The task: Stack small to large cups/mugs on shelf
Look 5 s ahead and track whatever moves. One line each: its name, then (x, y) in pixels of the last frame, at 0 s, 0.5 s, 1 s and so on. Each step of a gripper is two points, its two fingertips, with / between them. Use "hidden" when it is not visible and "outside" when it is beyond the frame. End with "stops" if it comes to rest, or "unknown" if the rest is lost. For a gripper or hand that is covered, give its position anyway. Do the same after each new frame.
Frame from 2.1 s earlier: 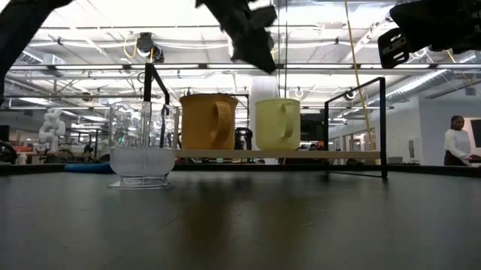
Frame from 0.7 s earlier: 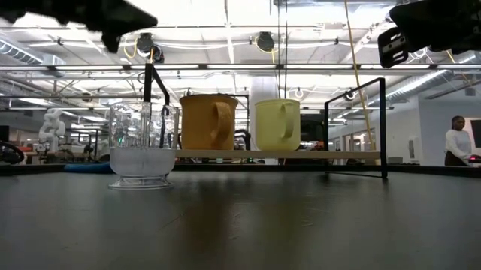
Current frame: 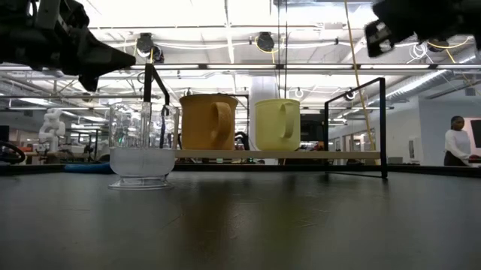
clear glass mug: (143, 144) (143, 144) (143, 144) (143, 144) (143, 144) (143, 144) (143, 144) (143, 144) (143, 144) (146, 145) (151, 136)
left gripper: (135, 60)/(133, 62) (135, 61)/(133, 63) (135, 63)/(132, 65) (134, 66)/(132, 68) (134, 67)/(132, 69) (134, 67)/(132, 69) (134, 67)/(132, 69) (133, 66)/(131, 68) (133, 66)/(131, 69) (133, 69)/(131, 71) (133, 71)/(131, 73)
right gripper: (373, 7)/(375, 11) outside (238, 5)/(248, 11) (224, 35)/(241, 40) (205, 60)/(224, 62) (188, 68)/(204, 68) (172, 75)/(184, 75) (168, 78)/(166, 75) (177, 100)/(162, 96) (172, 118)/(158, 113) (170, 115)/(159, 110)

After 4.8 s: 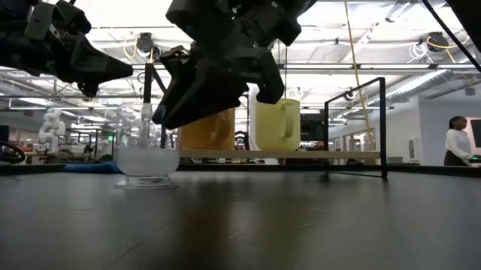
clear glass mug: (148, 146) (157, 121) (165, 97) (174, 73) (234, 63) (295, 54) (326, 83) (337, 87) (340, 73) (338, 89) (334, 100)
right gripper: (167, 127)/(155, 121) (174, 98)/(165, 93) (180, 70)/(175, 65) (187, 42)/(185, 38) (250, 37)/(247, 32) (313, 32)/(309, 27) (337, 61)/(332, 54) (346, 69)/(344, 64) (346, 56)/(344, 51) (342, 72)/(340, 67) (338, 84)/(336, 79)

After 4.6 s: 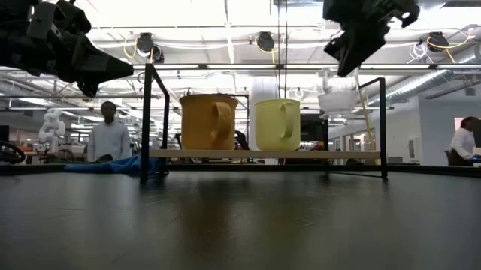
clear glass mug: (337, 93) (334, 102) (330, 110) (329, 117) (331, 122) (332, 127) stops
left gripper: (133, 69)/(131, 72) (133, 70)/(131, 72) (133, 70)/(131, 73) (133, 70)/(131, 73) (133, 70)/(131, 73) (133, 70)/(131, 73) (133, 70)/(131, 73) (133, 68)/(131, 71) (134, 66)/(131, 68) (134, 65)/(132, 67) (128, 60)/(126, 63)
right gripper: (341, 76)/(339, 71) (337, 85)/(335, 81) (333, 95)/(331, 91) (332, 103)/(331, 99) (334, 108)/(332, 105) (335, 114)/(333, 110) (334, 116)/(330, 112) (335, 90)/(335, 86) (337, 64)/(340, 60) (363, 32)/(367, 31) (385, 26)/(389, 28)

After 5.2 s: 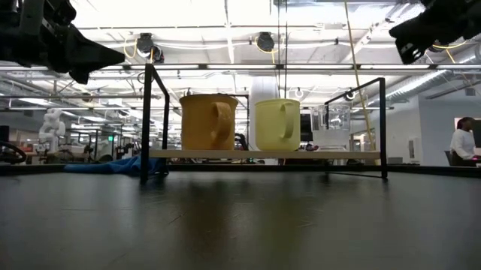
left gripper: (125, 57)/(123, 60) (113, 52)/(111, 54) (103, 47)/(101, 50) (101, 44)/(99, 46) (112, 54)/(110, 56) (118, 65)/(116, 68) stops
right gripper: (389, 32)/(392, 35) (391, 40)/(394, 43) (388, 65)/(391, 68) (389, 53)/(391, 57) (383, 51)/(385, 54) (379, 54)/(381, 57) stops

